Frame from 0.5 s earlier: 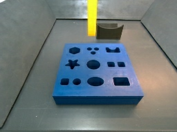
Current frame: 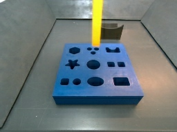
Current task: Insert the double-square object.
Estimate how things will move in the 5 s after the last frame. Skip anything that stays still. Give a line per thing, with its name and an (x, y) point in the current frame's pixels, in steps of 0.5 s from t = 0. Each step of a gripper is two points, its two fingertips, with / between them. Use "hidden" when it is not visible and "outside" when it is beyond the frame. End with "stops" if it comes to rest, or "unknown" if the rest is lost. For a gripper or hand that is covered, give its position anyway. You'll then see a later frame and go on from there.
yellow double-square peg: (97, 15) (105, 22) (114, 29) (121, 31) (124, 32) (122, 32) (123, 33) (124, 37) (123, 40) (124, 43) (123, 52)
gripper: outside (116, 6)/(100, 6) (124, 14)/(107, 14) (133, 15)/(116, 14) (136, 17)/(121, 14) (131, 19)/(118, 14) (131, 19)/(122, 14) (128, 27)/(123, 20) (126, 29)/(124, 23) (129, 33)/(126, 27) (126, 45)/(124, 38)

